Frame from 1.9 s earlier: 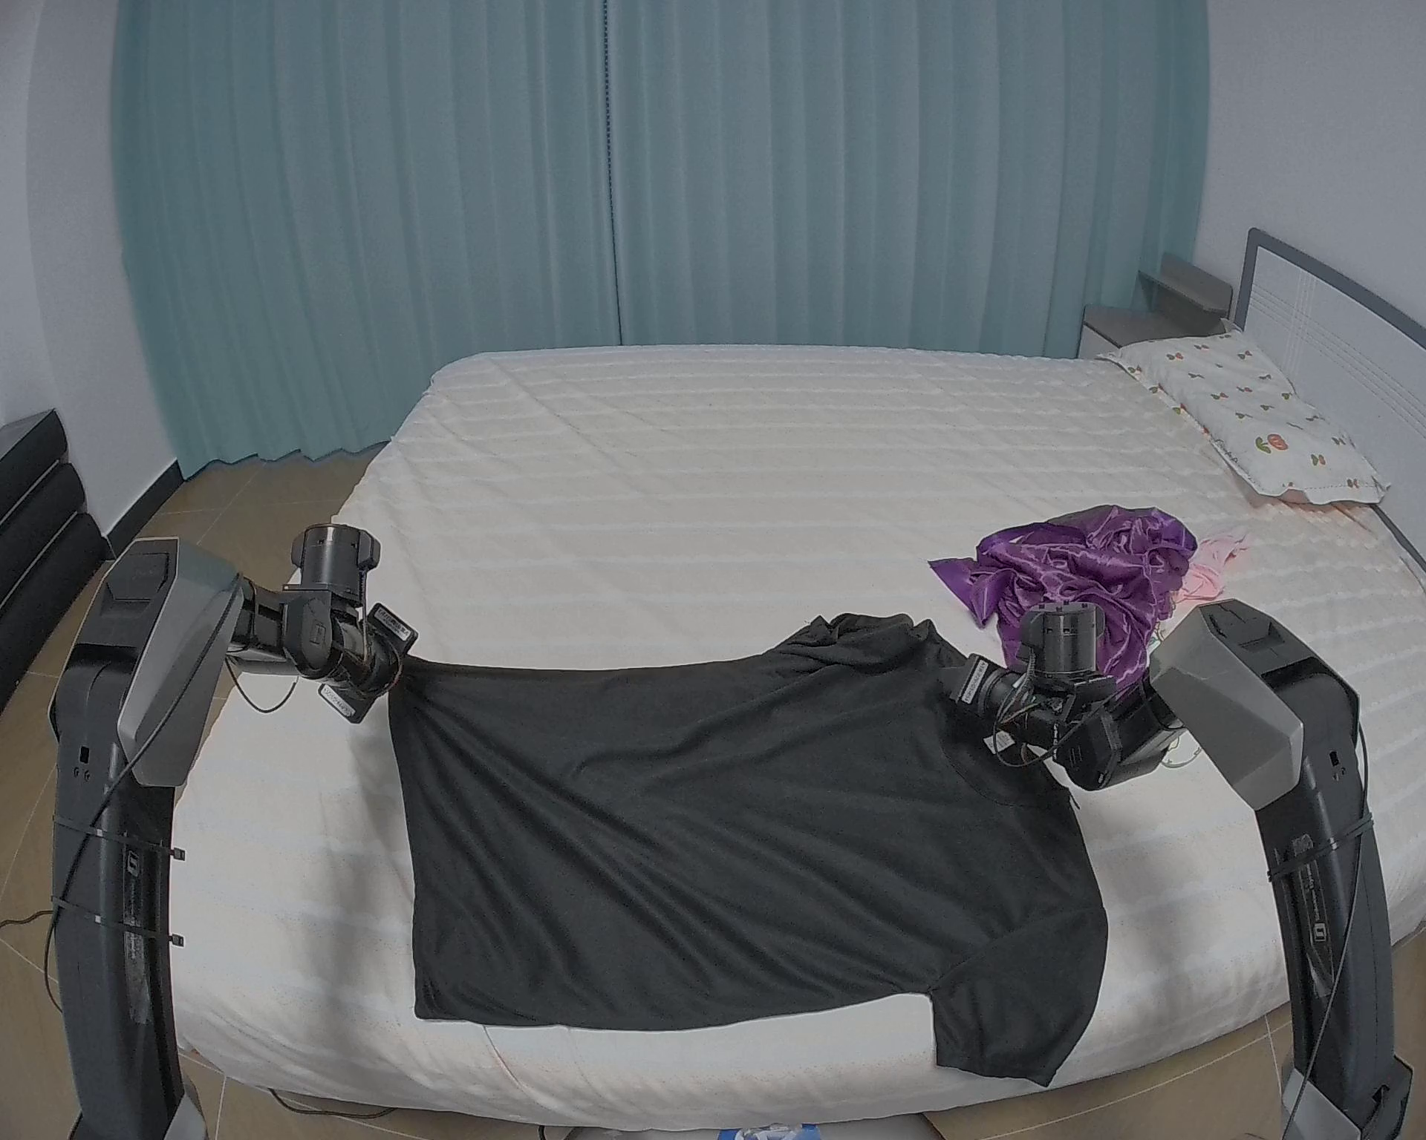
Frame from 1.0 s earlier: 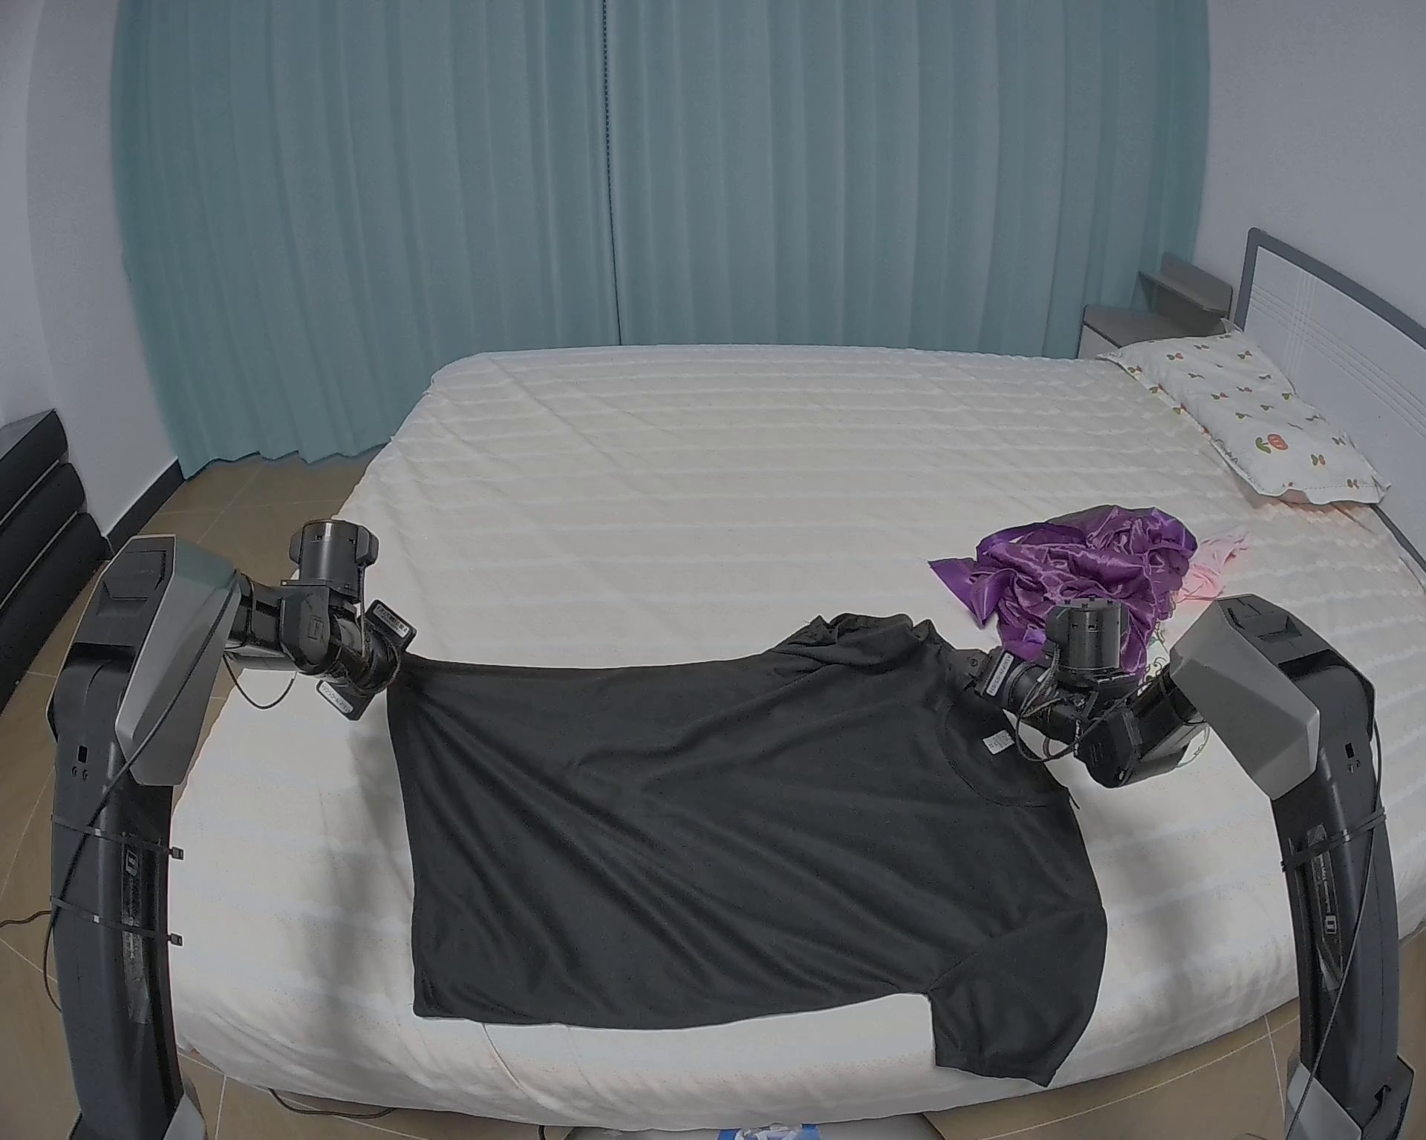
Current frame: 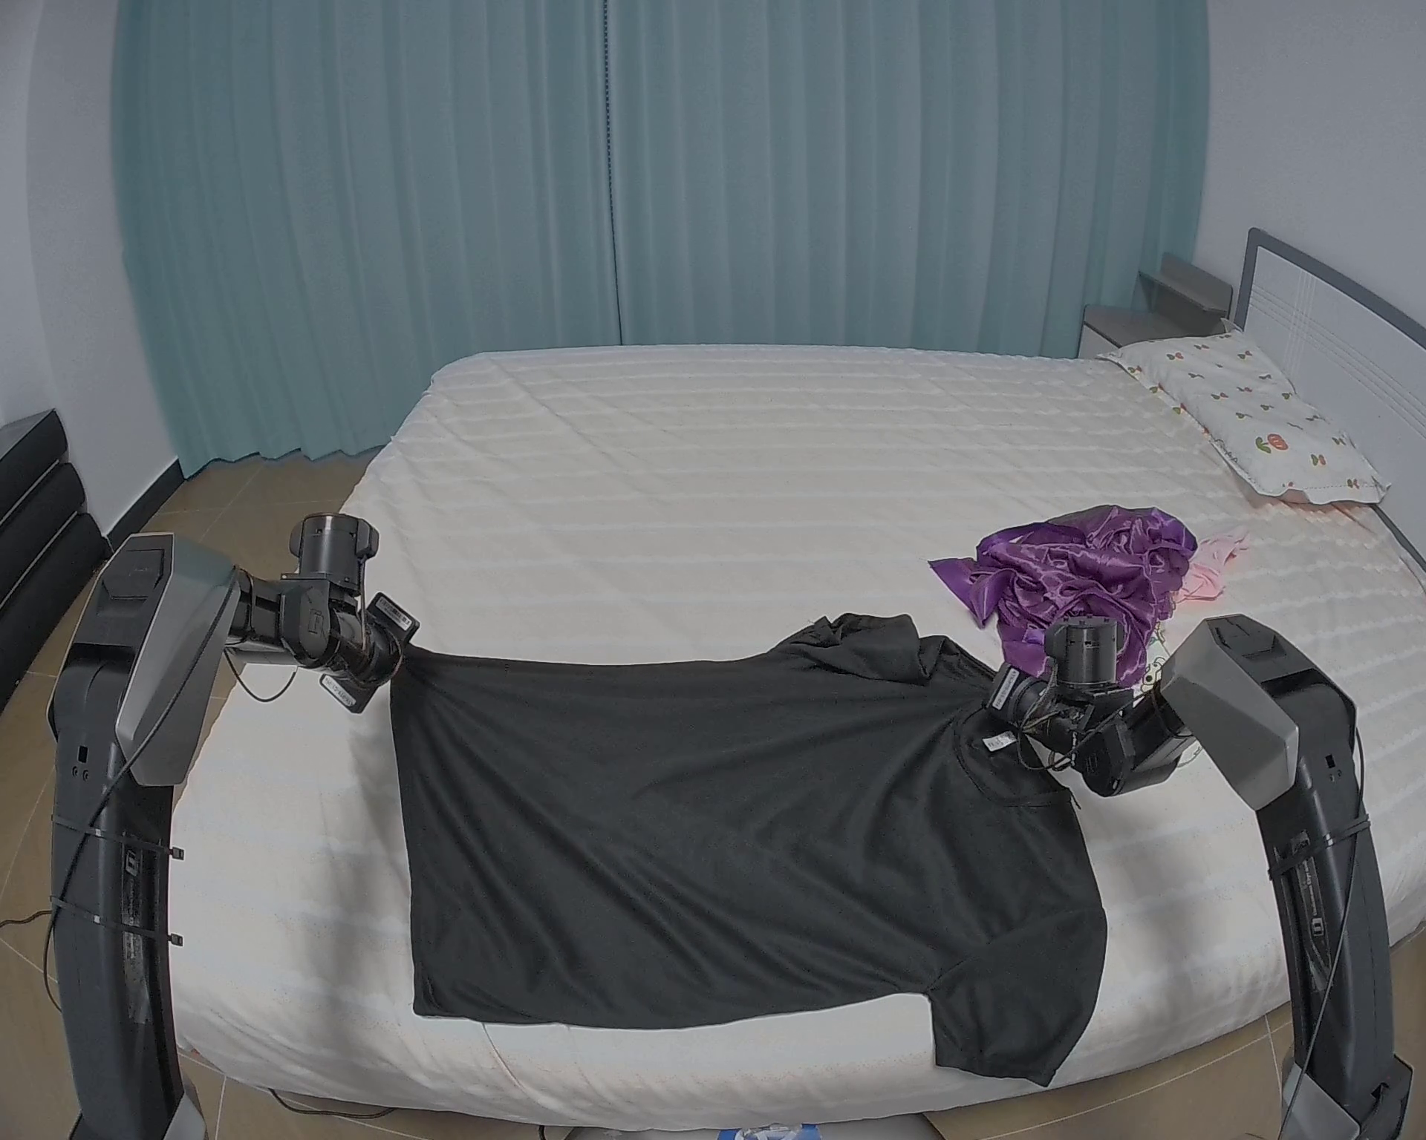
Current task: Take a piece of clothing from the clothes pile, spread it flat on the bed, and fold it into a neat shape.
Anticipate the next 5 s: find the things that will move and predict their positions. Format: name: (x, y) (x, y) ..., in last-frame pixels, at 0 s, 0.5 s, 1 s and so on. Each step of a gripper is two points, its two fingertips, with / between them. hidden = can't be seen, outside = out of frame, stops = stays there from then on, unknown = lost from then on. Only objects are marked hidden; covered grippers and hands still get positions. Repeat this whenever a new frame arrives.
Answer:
black T-shirt: (755, 833) (753, 822) (757, 828) (757, 828) (757, 824) (757, 814) (757, 803) (755, 798) (746, 800) stops
robot's left gripper: (396, 657)/(399, 653) (414, 633)/(417, 629) (417, 676)/(464, 616) (409, 714)/(467, 639) (402, 836)/(458, 753) (403, 910)/(467, 839) (411, 956)/(488, 899) (436, 949)/(441, 946) (397, 949)/(401, 946) (408, 946)/(413, 943) (410, 943)/(414, 940)
robot's right gripper: (1010, 679)/(1013, 681) (1025, 676)/(1028, 678) (992, 657)/(1051, 696) (1022, 681)/(1083, 731) (1034, 733)/(1091, 793) (1032, 799)/(1084, 857) (1031, 823)/(1083, 880) (1032, 851)/(1091, 897) (1039, 885)/(1099, 921) (993, 894)/(1058, 926) (1026, 868)/(1029, 869)

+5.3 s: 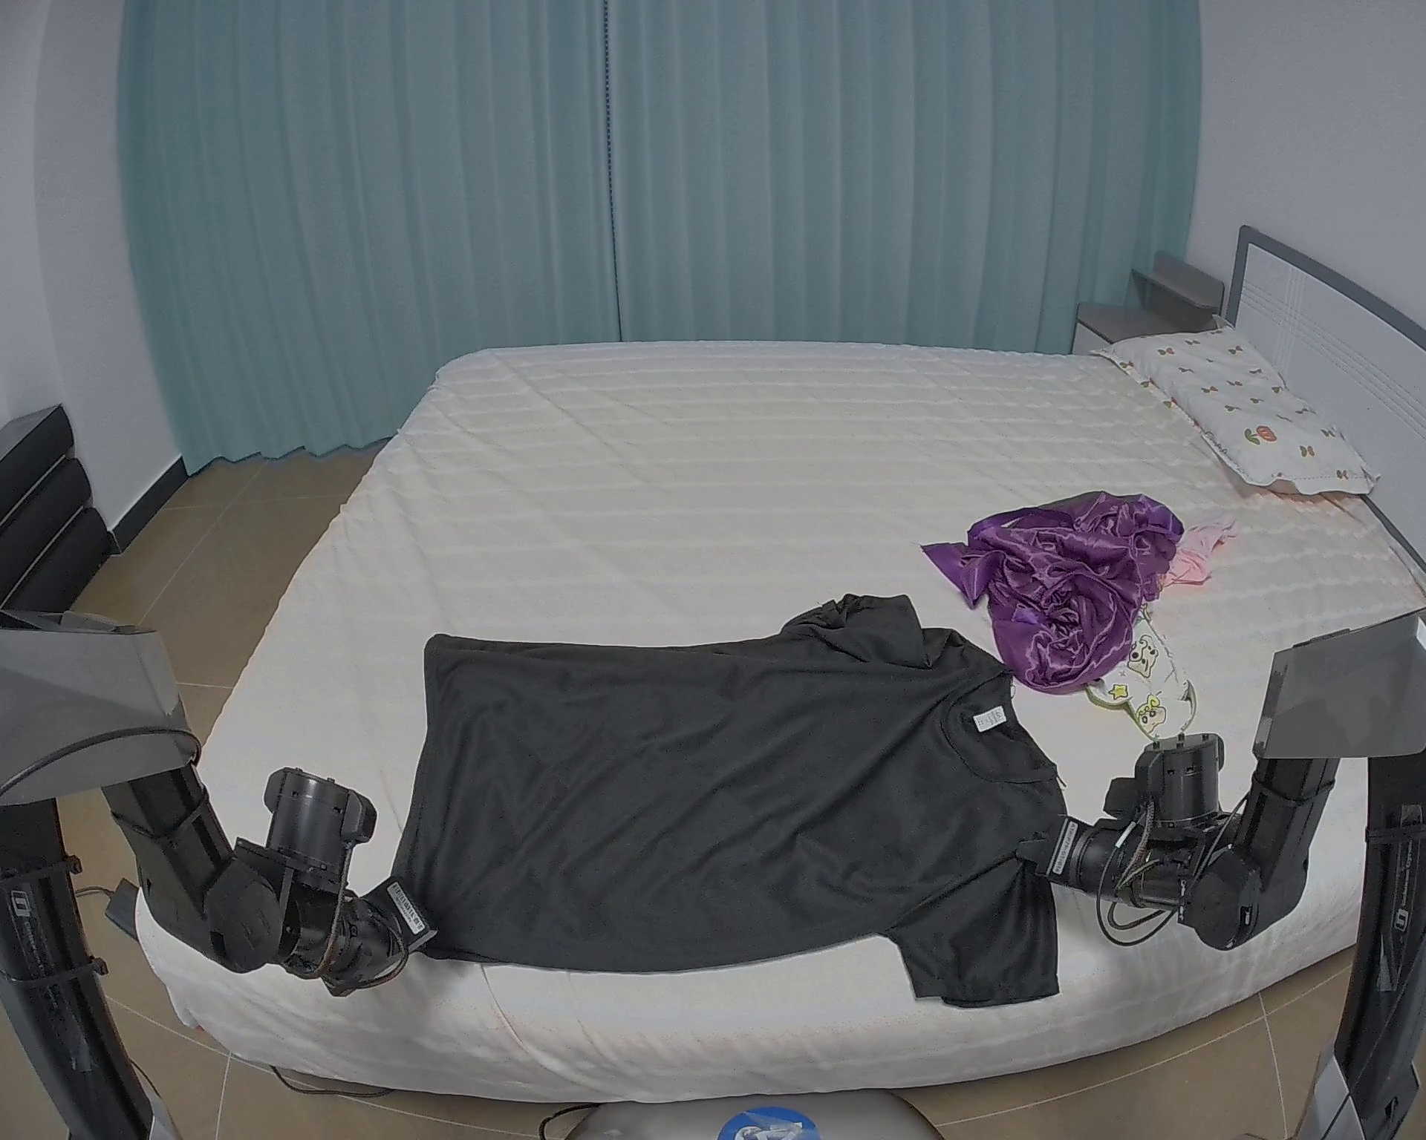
black T-shirt: (740, 795) (740, 793) (740, 793) (740, 794) (737, 803) (734, 812) (731, 822) (731, 824) (742, 833) (756, 844) (770, 855)
robot's left gripper: (418, 944)/(423, 941) (417, 939)/(421, 936) (416, 938)/(421, 935) (416, 937)/(420, 934) (395, 964)/(400, 961) (371, 979)/(376, 977) (336, 999)/(426, 967) (352, 958)/(428, 908) (340, 940)/(410, 883) (343, 939)/(410, 878) (360, 939)/(425, 871)
robot's right gripper: (1021, 842)/(1025, 843) (1014, 836)/(1077, 862) (1004, 919)/(1071, 930) (1030, 959)/(1036, 960) (1061, 1019)/(1065, 1019) (1063, 1052)/(1067, 1051) (1027, 990)/(1104, 983) (1015, 838)/(1080, 866) (998, 808)/(1064, 838) (995, 787)/(1057, 827) (970, 677)/(1025, 739)

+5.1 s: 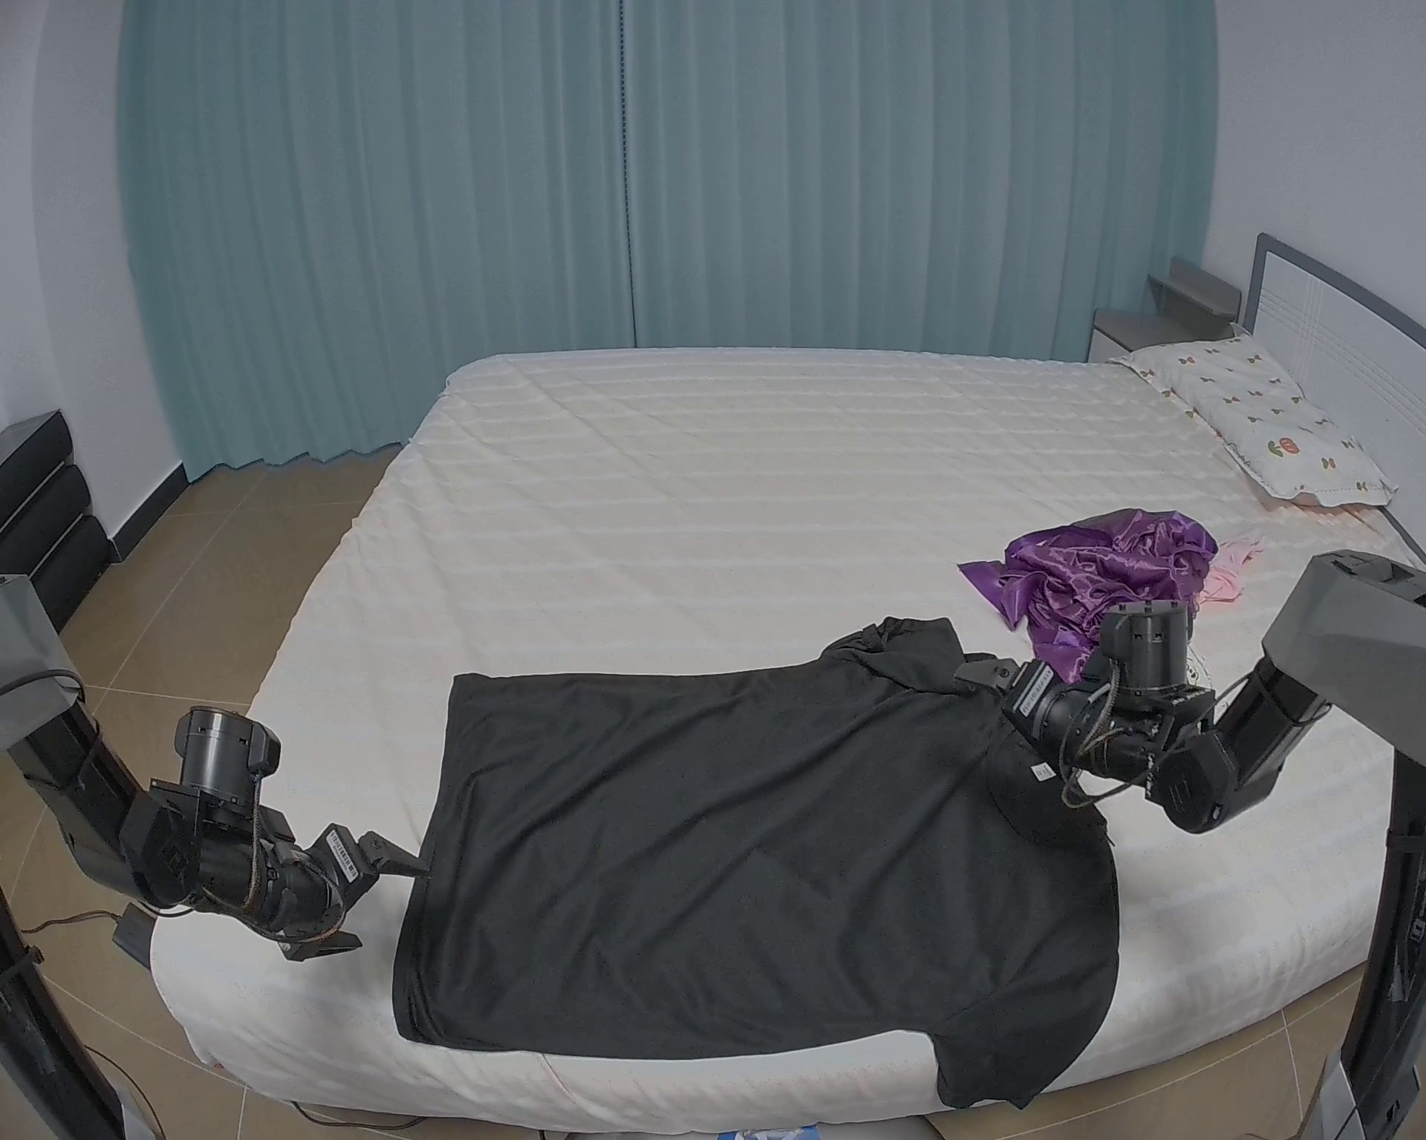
robot's right gripper: (959, 659)/(1014, 723) (918, 606)/(973, 668) (948, 603)/(1006, 653) (933, 602)/(993, 645) (936, 627)/(973, 652) (962, 596)/(965, 599) (923, 617)/(987, 655) (943, 634)/(1008, 677) (926, 642)/(986, 695) (951, 639)/(985, 675) (968, 574)/(971, 577)

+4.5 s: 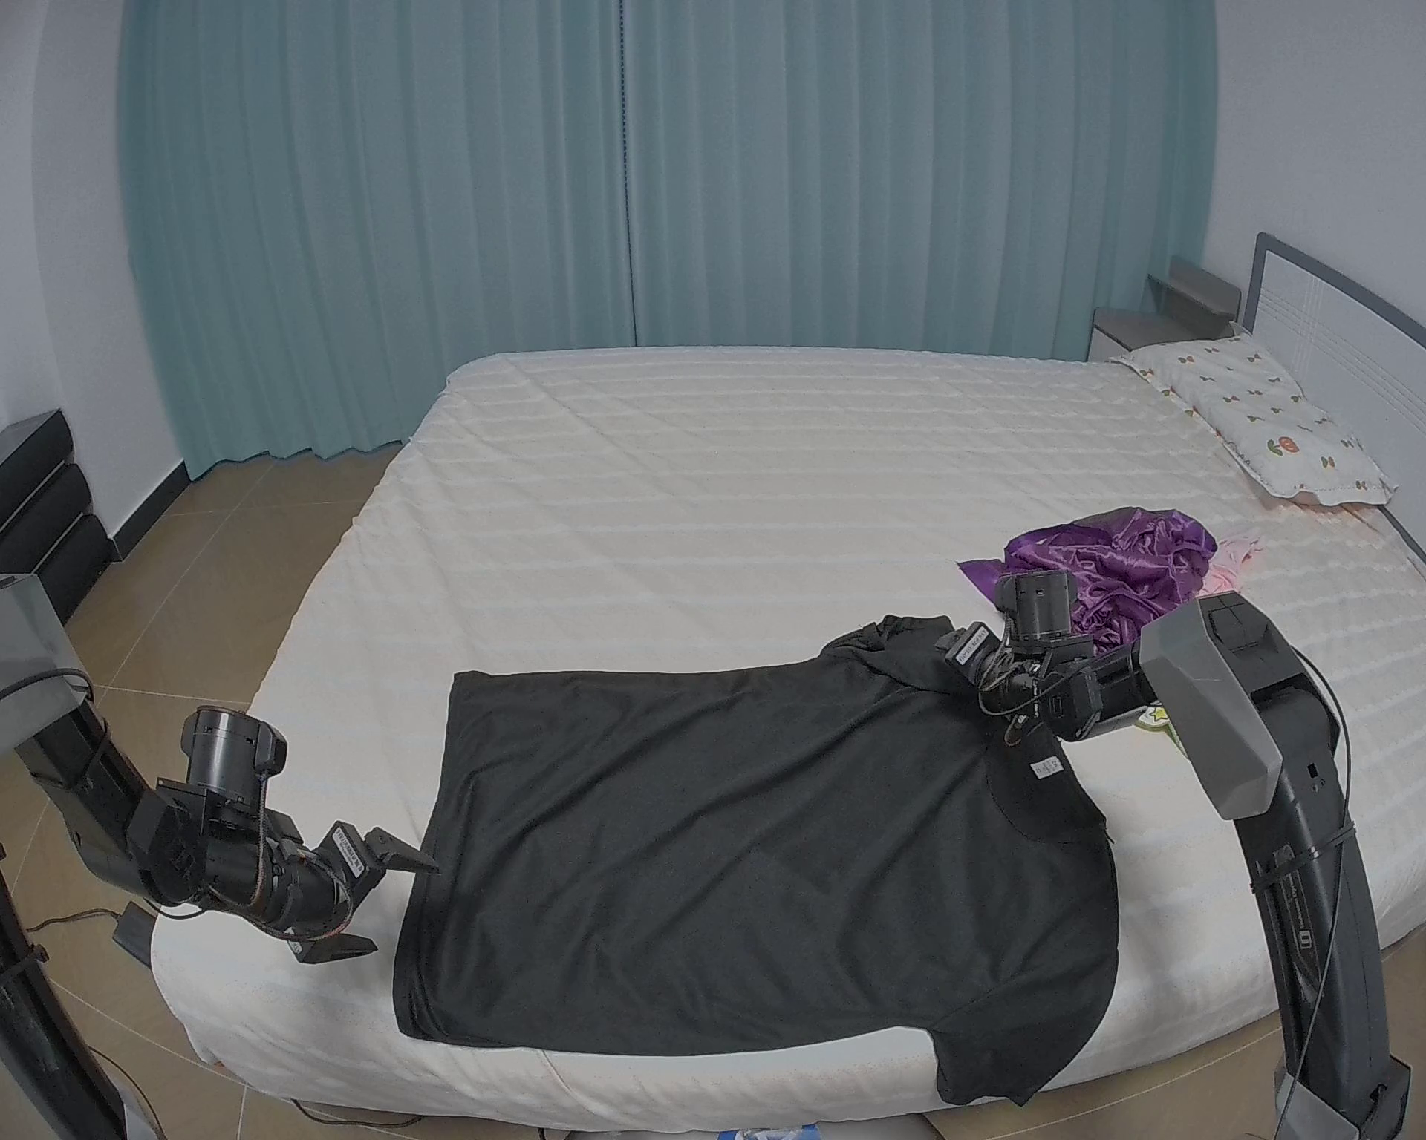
black T-shirt: (773, 855) (775, 850) (774, 850) (773, 851) (772, 835) (771, 811) stops
robot's left gripper: (375, 942)/(435, 868) (375, 942)/(435, 868) (375, 943)/(435, 869) (375, 944)/(435, 869) (375, 948)/(436, 875) (385, 977)/(458, 917) (411, 981)/(497, 938) (428, 980)/(498, 940) (444, 960)/(449, 957) (419, 935)/(424, 932) (426, 926)/(430, 922)
robot's right gripper: (951, 639)/(985, 675) (968, 574)/(971, 577) (965, 561)/(1003, 604) (975, 590)/(1028, 643) (1002, 671)/(1063, 722) (1053, 764)/(1107, 816) (1051, 829)/(1103, 881) (1050, 832)/(1103, 884) (1041, 863)/(1097, 901) (1059, 891)/(1119, 915) (1032, 891)/(1094, 913)

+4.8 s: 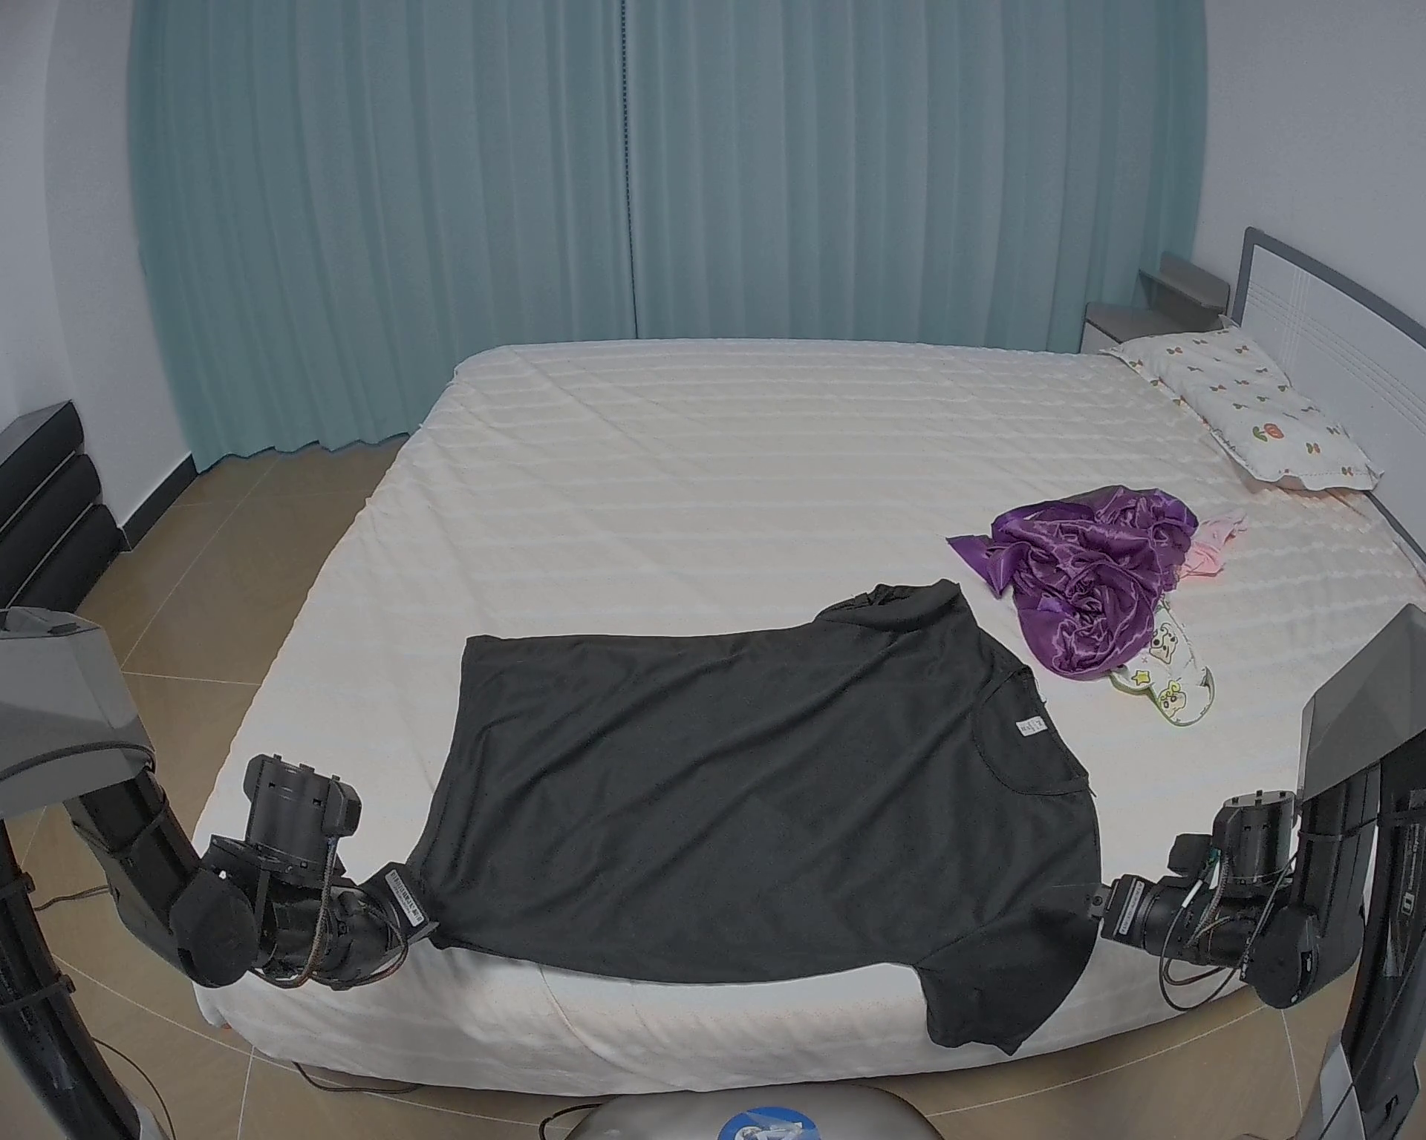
robot's left gripper: (428, 929)/(433, 926) (424, 925)/(429, 922) (421, 915)/(425, 911) (419, 908)/(423, 904) (422, 913)/(426, 909) (421, 912)/(424, 908) (421, 911)/(424, 907) (420, 911)/(424, 907) (420, 911)/(424, 907) (418, 909)/(422, 905) (402, 940)/(406, 937)
robot's right gripper: (1046, 889)/(1106, 911) (1025, 874)/(1083, 897) (1063, 853)/(1066, 854) (1050, 852)/(1056, 855) (1033, 880)/(1084, 888) (1023, 895)/(1074, 896) (1042, 902)/(1045, 902) (1061, 908)/(1066, 908) (1027, 918)/(1074, 913) (1047, 921)/(1050, 921) (1084, 924)/(1087, 924)

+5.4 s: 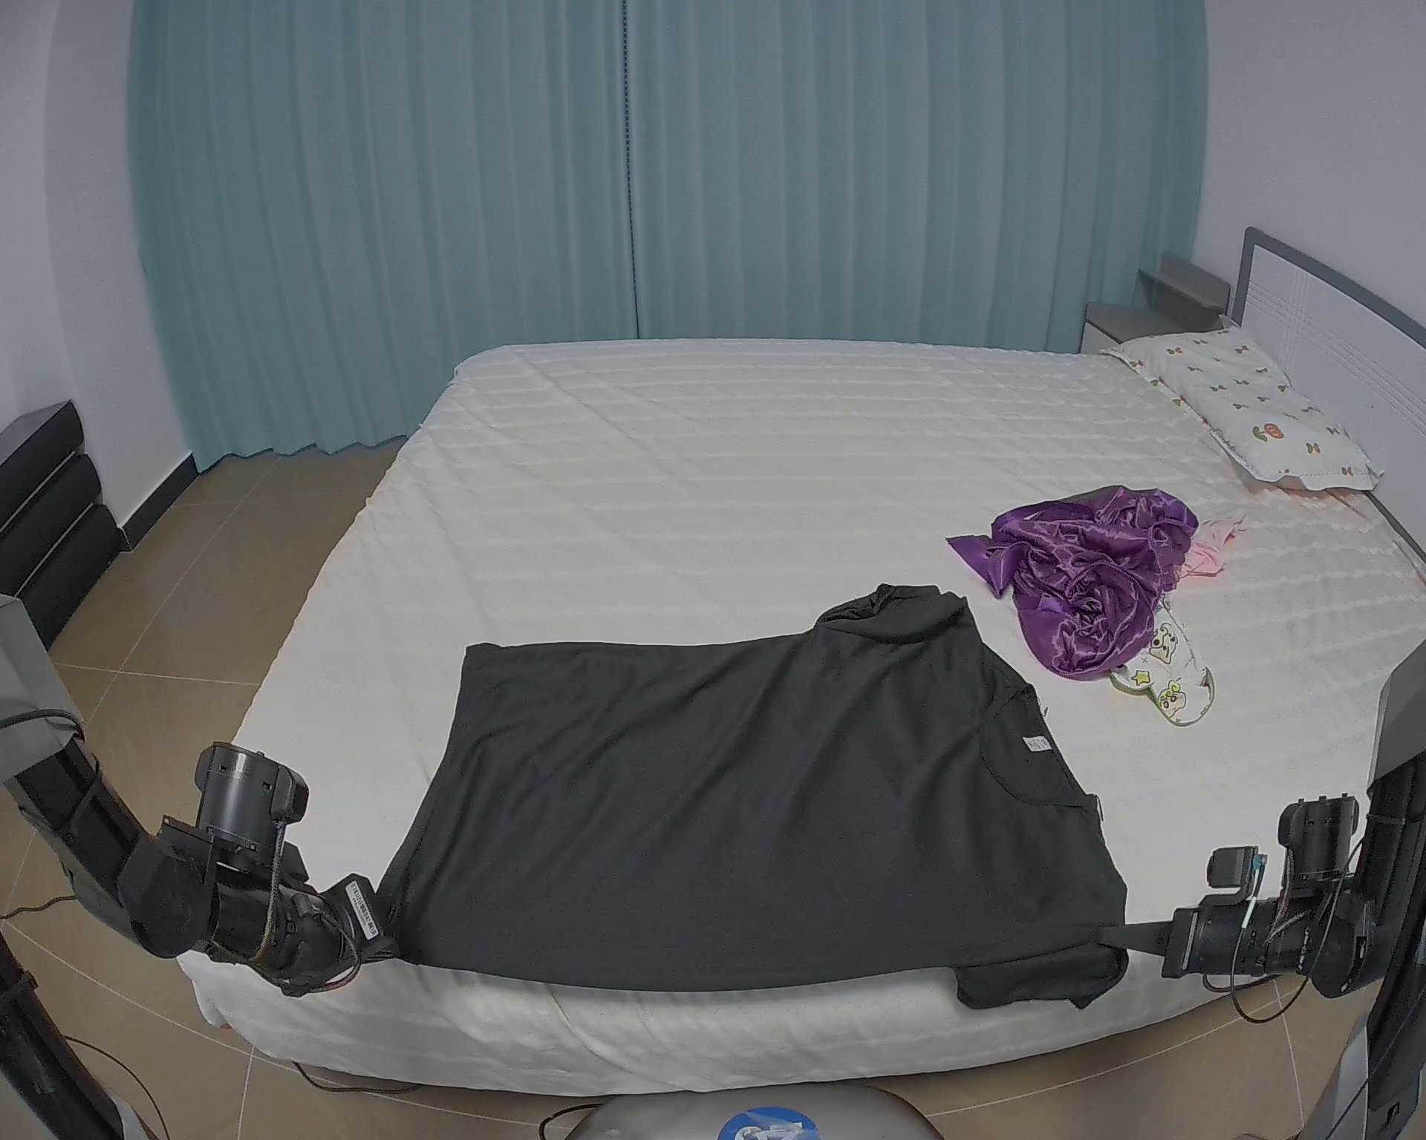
black T-shirt: (769, 808) (765, 854) (770, 868) (779, 860) (766, 842) stops
robot's left gripper: (388, 953)/(393, 951) (388, 1038)/(393, 1037) (387, 1086)/(393, 1086) (390, 966)/(396, 964) (398, 900)/(403, 897) (409, 882)/(413, 878) (404, 891)/(408, 887) (387, 934)/(392, 930) (385, 936)/(390, 933) (414, 893)/(419, 889) (433, 884)/(441, 877)
robot's right gripper: (1104, 937)/(1107, 936) (1125, 958)/(1128, 958) (1142, 967)/(1145, 966) (1133, 939)/(1135, 938) (1093, 876)/(1095, 876) (1059, 849)/(1062, 848) (1066, 838)/(1068, 838) (1098, 850)/(1101, 849) (1107, 846)/(1109, 846) (1059, 827)/(1061, 827) (1031, 839)/(1034, 839)

